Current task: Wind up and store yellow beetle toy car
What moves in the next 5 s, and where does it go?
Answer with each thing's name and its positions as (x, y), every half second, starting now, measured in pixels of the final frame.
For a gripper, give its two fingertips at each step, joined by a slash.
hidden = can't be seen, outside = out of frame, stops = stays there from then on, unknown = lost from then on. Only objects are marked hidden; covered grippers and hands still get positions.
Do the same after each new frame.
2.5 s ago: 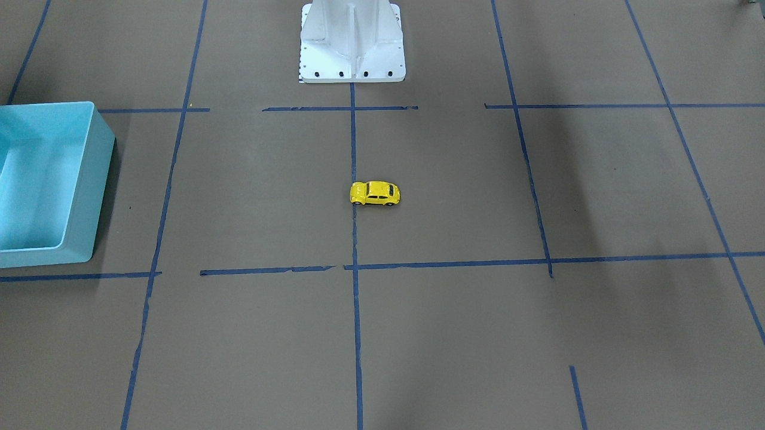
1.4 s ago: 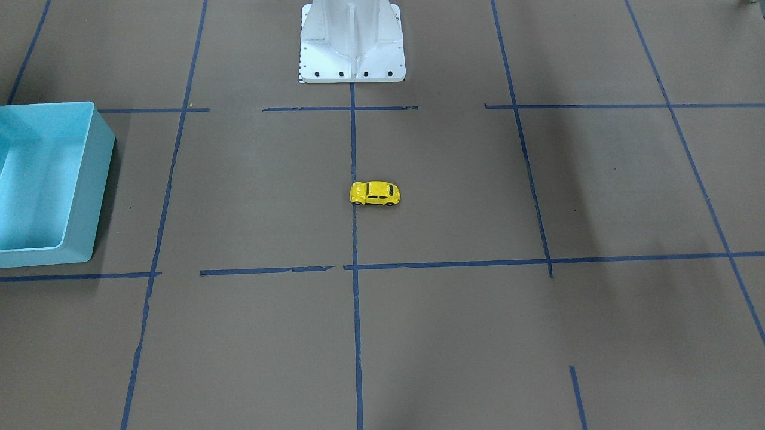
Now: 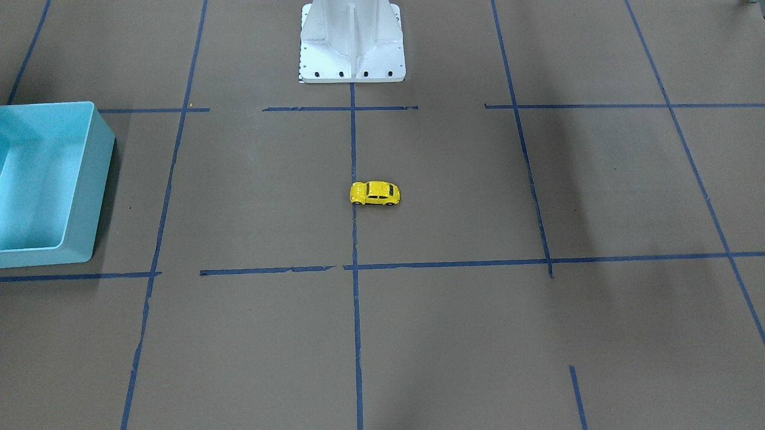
robot's left gripper: outside outside outside (759, 198)/(705, 185) (672, 218)/(622, 188) (527, 211)/(501, 170) (439, 198)/(429, 158) (399, 197)/(393, 159) (380, 204)/(375, 167) (377, 208)/(373, 171) (376, 211)/(373, 175)

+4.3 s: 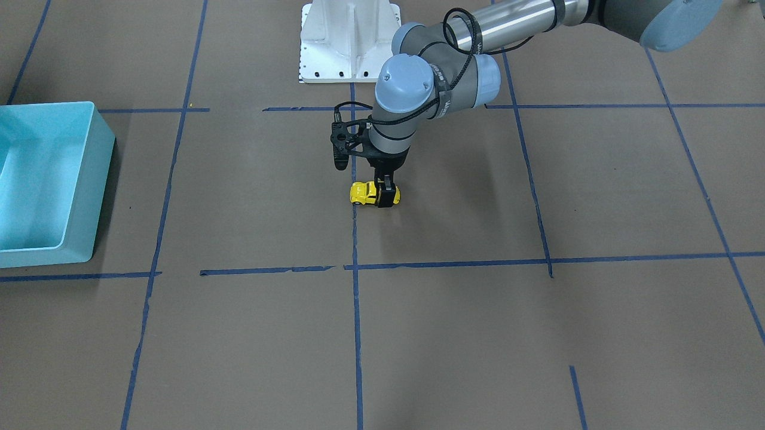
yellow beetle toy car: (375, 193) (375, 193) (375, 193) (374, 193) (373, 194) (372, 195) (372, 196) (372, 197) (381, 197) (390, 196) (408, 194)
robot's left gripper: (378, 205)/(374, 169) (377, 210)/(373, 174) (375, 210)/(372, 175) (373, 206)/(371, 183) (369, 204)/(368, 187) (362, 207)/(362, 190) (365, 208)/(365, 191) (369, 208)/(369, 191) (375, 208)/(375, 192) (385, 206)/(385, 190) (404, 206)/(403, 190)

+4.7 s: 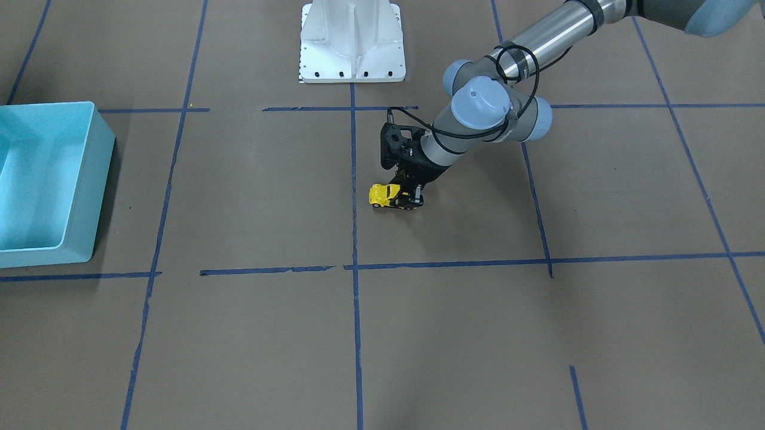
yellow beetle toy car: (393, 196) (419, 194) (444, 191) (404, 189) (301, 186) (199, 184) (173, 183) (147, 183) (135, 183) stops
robot's left gripper: (391, 206)/(390, 190) (413, 205)/(413, 188) (450, 201)/(449, 184) (490, 205)/(486, 172) (503, 207)/(497, 172) (532, 218)/(513, 180) (589, 211)/(555, 178) (678, 208)/(627, 190) outside/(713, 186) outside outside
robot's right gripper: outside outside outside outside outside outside outside outside (46, 123)/outside (102, 100)/(66, 139) (130, 113)/(108, 152)

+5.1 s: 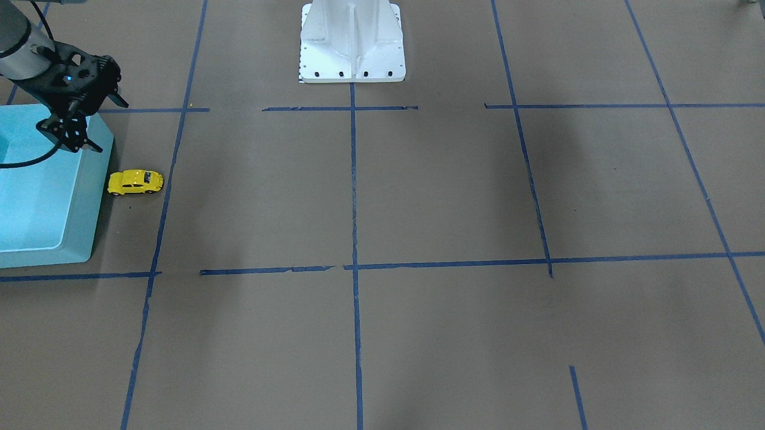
yellow beetle toy car: (135, 183) (135, 182) (135, 181) (135, 180) (127, 173) (119, 166) (66, 152) (39, 153) (37, 165) (35, 176) (38, 180)
robot's right gripper: (132, 117)/(113, 156) (136, 138)/(123, 174) (138, 151)/(128, 185) (141, 156)/(133, 188) (147, 167)/(144, 184) (131, 161)/(125, 179) (61, 141)/(54, 161) (28, 149)/(23, 167) (29, 165)/(23, 182) (38, 168)/(33, 186) (44, 154)/(34, 190)

